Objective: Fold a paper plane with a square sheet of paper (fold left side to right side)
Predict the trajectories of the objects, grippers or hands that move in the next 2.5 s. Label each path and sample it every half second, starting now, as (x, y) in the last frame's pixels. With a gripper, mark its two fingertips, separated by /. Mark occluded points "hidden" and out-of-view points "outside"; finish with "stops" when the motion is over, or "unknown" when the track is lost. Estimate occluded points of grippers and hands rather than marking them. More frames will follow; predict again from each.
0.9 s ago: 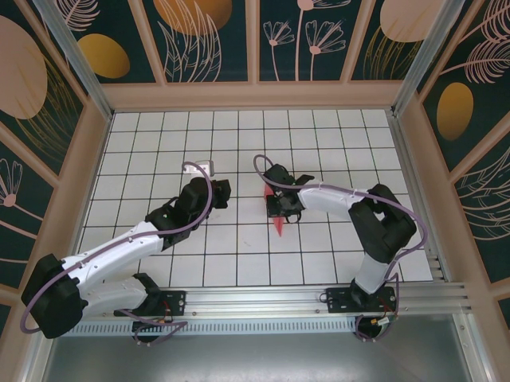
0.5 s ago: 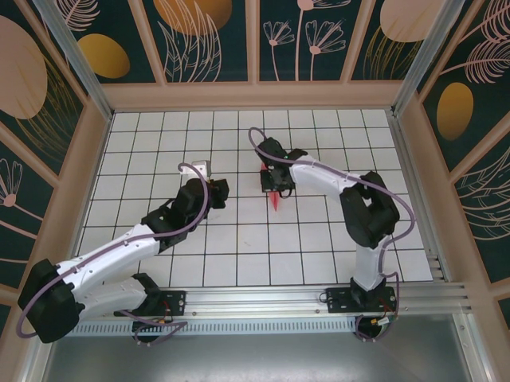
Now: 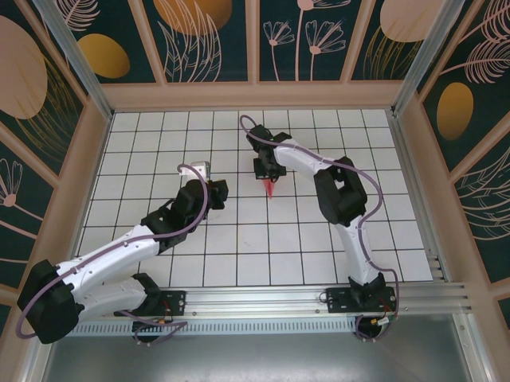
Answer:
robot's left gripper: (212, 182)/(222, 182) (211, 182)/(222, 182) (205, 182)/(221, 180) (157, 167)/(174, 159) (122, 178)/(150, 163) (118, 190)/(145, 176)
robot's right gripper: (268, 176)/(270, 175) (265, 177)/(272, 177) (260, 169)/(274, 167) (321, 154)/(351, 159) (361, 181)/(388, 193) (346, 174)/(373, 180)

